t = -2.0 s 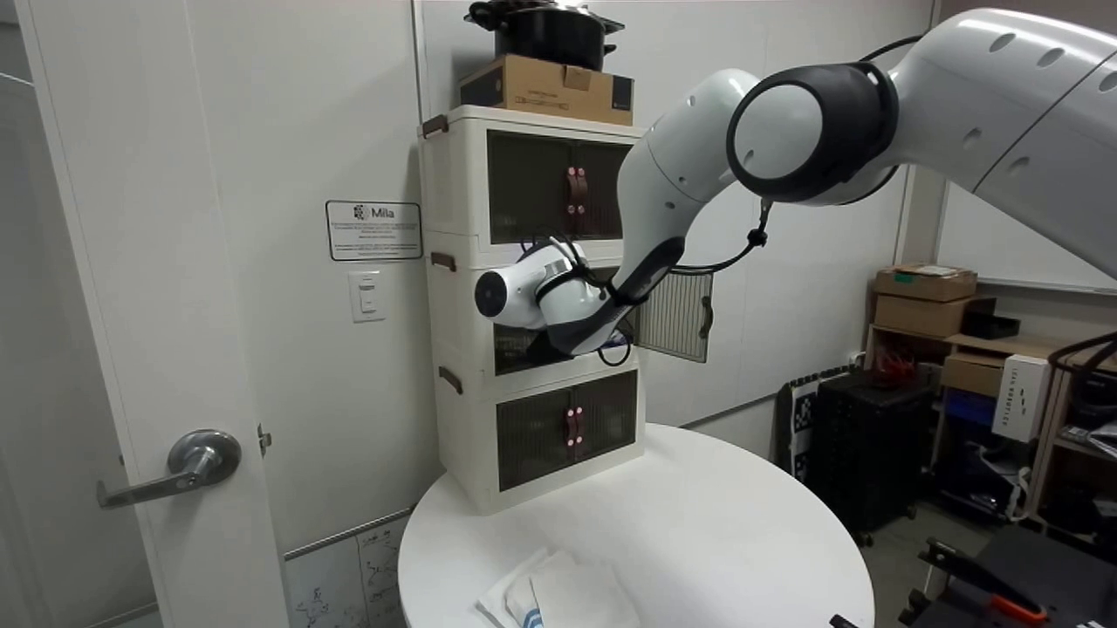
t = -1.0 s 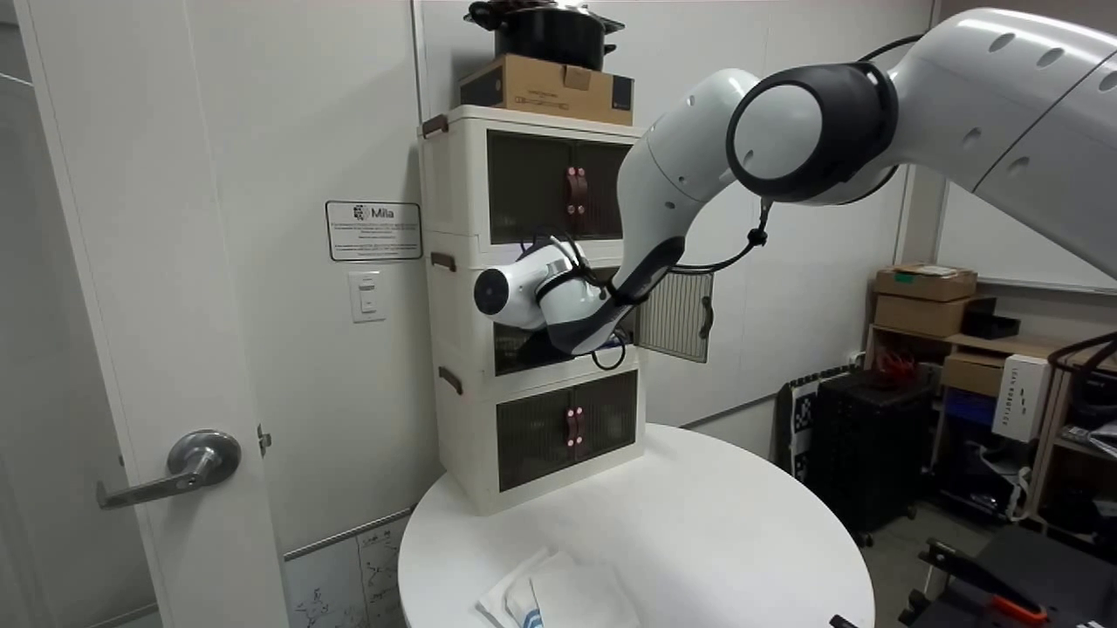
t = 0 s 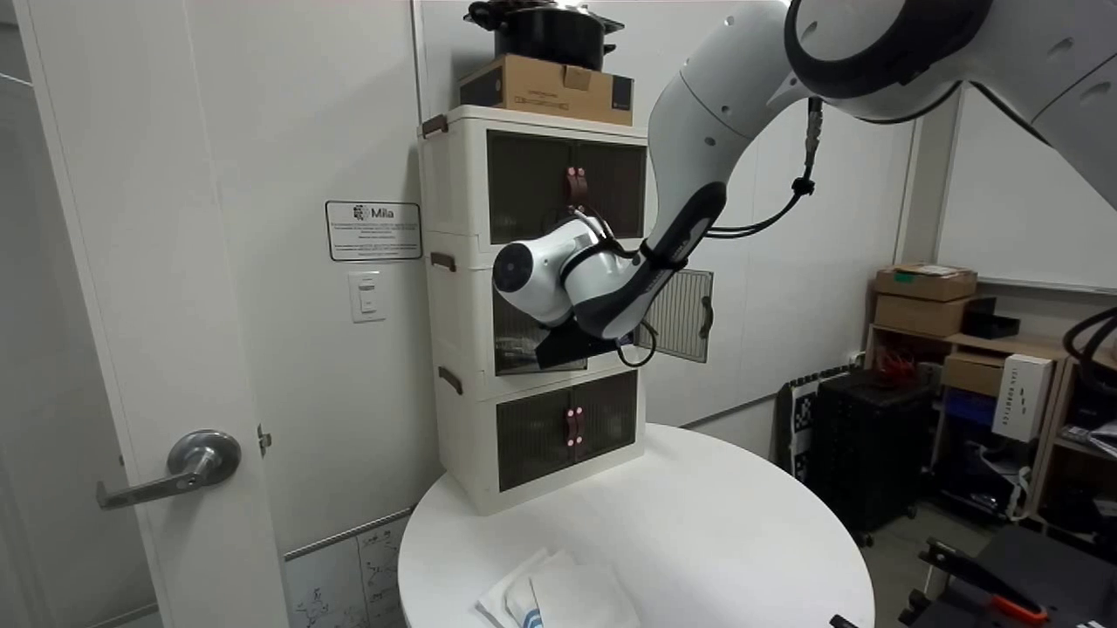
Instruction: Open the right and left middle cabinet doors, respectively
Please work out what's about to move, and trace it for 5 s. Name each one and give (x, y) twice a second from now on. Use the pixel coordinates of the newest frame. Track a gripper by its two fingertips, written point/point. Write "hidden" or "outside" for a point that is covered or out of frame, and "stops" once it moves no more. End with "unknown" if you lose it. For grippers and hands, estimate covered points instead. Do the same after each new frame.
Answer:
gripper: (600, 325)/(584, 329) (621, 321)/(583, 330) (625, 319)/(585, 328) (624, 314)/(583, 322) (609, 307)/(567, 314) (599, 298)/(557, 305) (586, 259)/(543, 272) (583, 244)/(543, 262) (602, 241)/(565, 261) (598, 233)/(561, 255) (574, 240)/(539, 260)

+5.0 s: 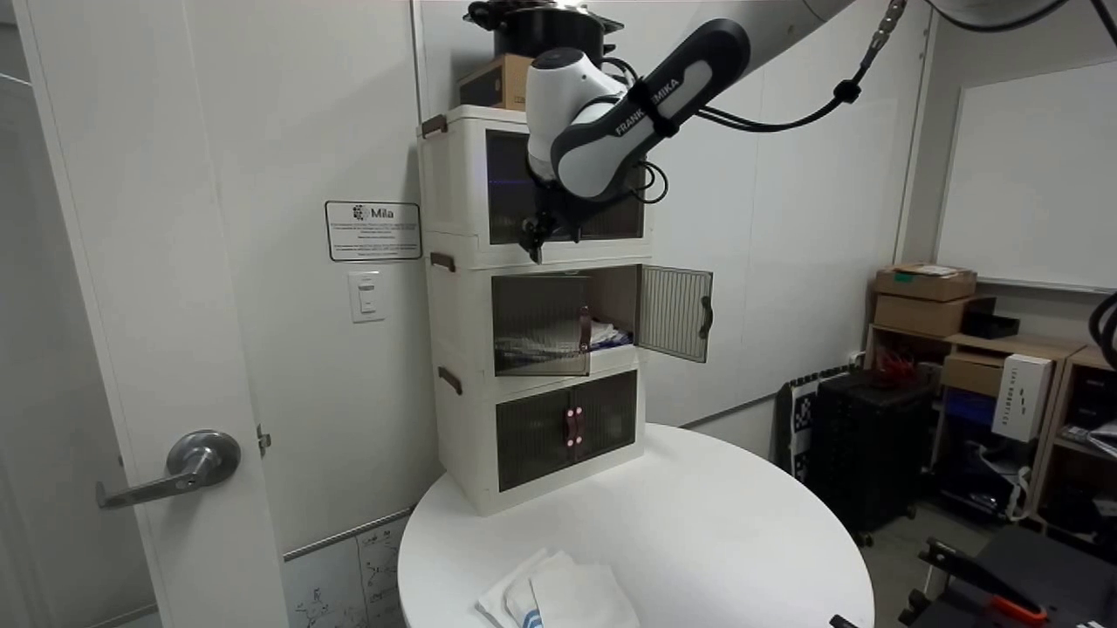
tinted ribbed cabinet door: (541, 324) (541, 324) (541, 324) (540, 327) (538, 330) (526, 335) (506, 342) stops
gripper: (574, 240)/(539, 260) (582, 254)/(550, 274) (577, 271)/(549, 291) (571, 294)/(545, 315) (556, 299)/(530, 321) (536, 304)/(509, 328) (517, 304)/(487, 331) (525, 291)/(492, 319) (547, 245)/(509, 268) (572, 188)/(531, 206) (622, 218)/(580, 237)

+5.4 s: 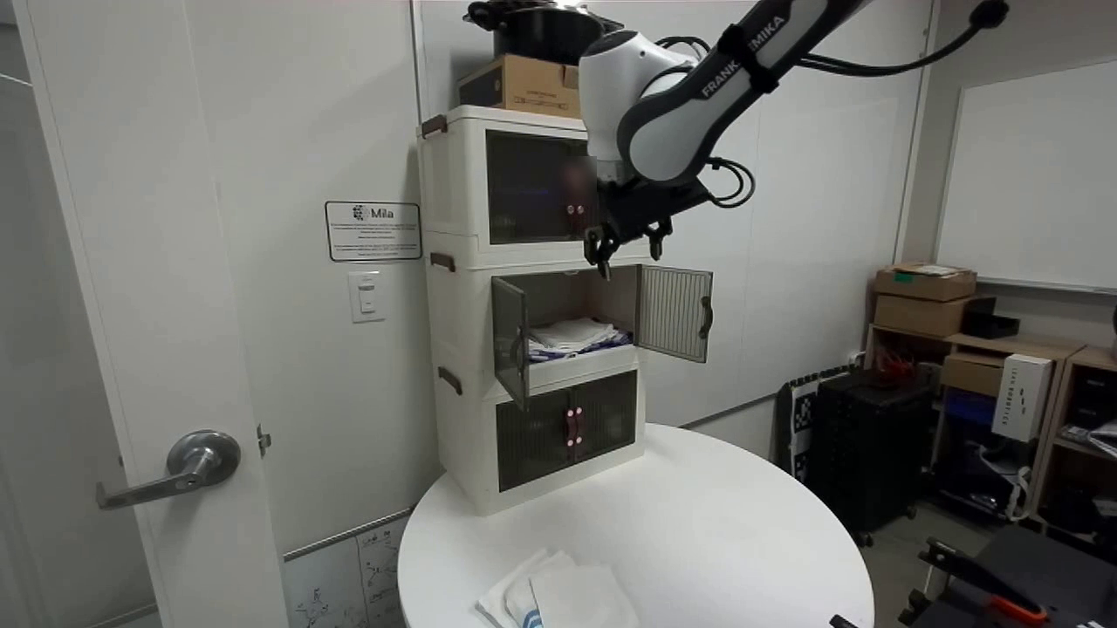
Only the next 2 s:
gripper: (652, 258)/(608, 276) (686, 291)/(638, 301) (695, 302)/(647, 305) (699, 287)/(655, 298) (698, 286)/(655, 297)

